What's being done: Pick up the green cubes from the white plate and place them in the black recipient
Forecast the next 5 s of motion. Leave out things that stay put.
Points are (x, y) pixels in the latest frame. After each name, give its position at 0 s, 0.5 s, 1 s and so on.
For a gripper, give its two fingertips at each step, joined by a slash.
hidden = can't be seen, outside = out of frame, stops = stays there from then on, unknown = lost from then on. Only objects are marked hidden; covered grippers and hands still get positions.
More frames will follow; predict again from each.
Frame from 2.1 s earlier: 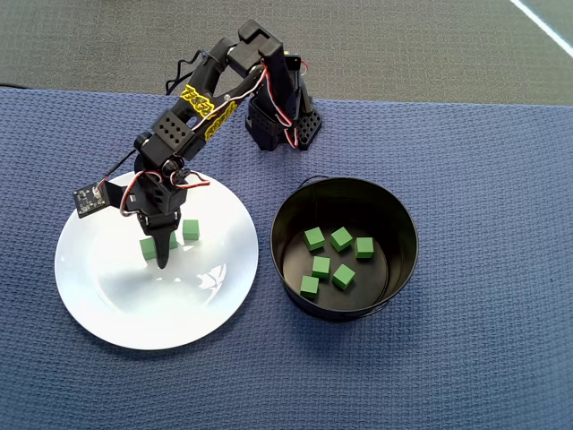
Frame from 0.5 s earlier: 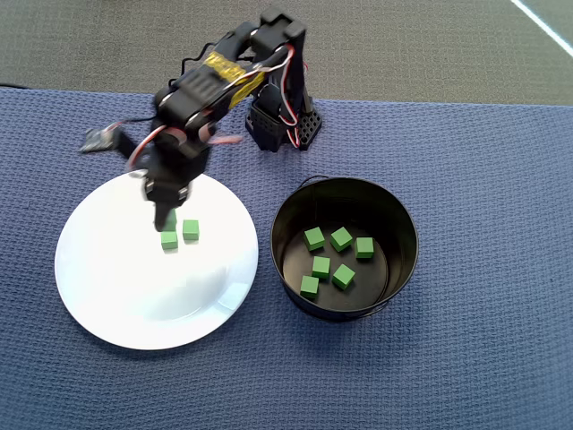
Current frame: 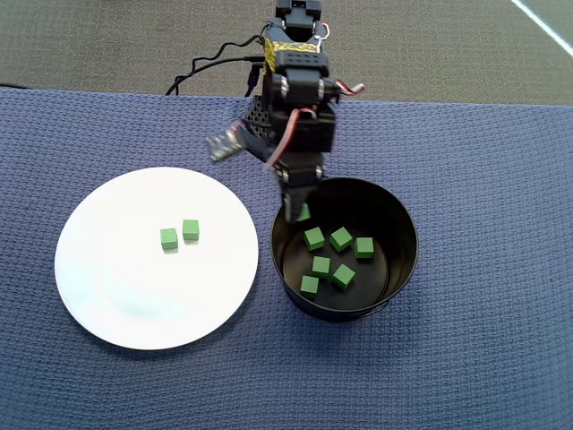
green cube: (301, 211) (321, 263) (329, 283) stops
green cube: (169, 238) (169, 238) (169, 238) (169, 238) (170, 238) (170, 237) (171, 235) (171, 232) (204, 212) (305, 218) (326, 244)
gripper: (286, 209)/(287, 212) (295, 215)/(317, 252) (195, 227)/(199, 271) (147, 221)/(146, 263) (154, 224)/(158, 265) (156, 228)/(161, 265) (166, 230)/(172, 261) (166, 229)/(166, 232) (184, 209)/(183, 212) (320, 220)/(321, 223) (317, 217)/(340, 256)

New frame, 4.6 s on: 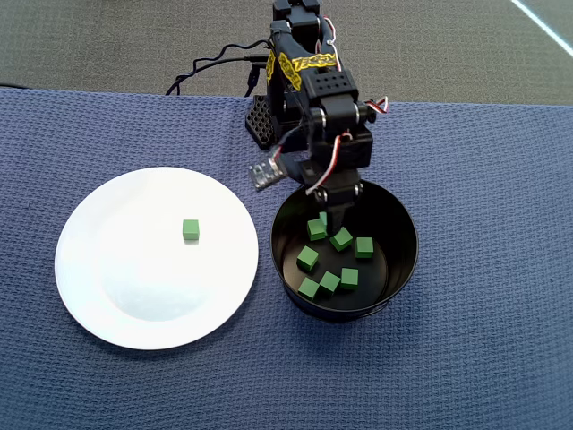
green cube: (329, 220) (325, 250) (323, 262) stops
green cube: (191, 229) (191, 229) (191, 229) (191, 229) hidden (192, 231) (188, 226) (221, 235) (279, 256) (314, 269) (314, 272)
gripper: (326, 222)/(328, 226) (304, 216)/(324, 256) (190, 207)/(194, 246) (187, 214)/(194, 252) (185, 223)/(191, 259) (185, 227)/(189, 256) (182, 226)/(182, 229) (211, 215)/(211, 218) (313, 233)/(314, 236) (312, 229)/(329, 267) (266, 187)/(274, 212)

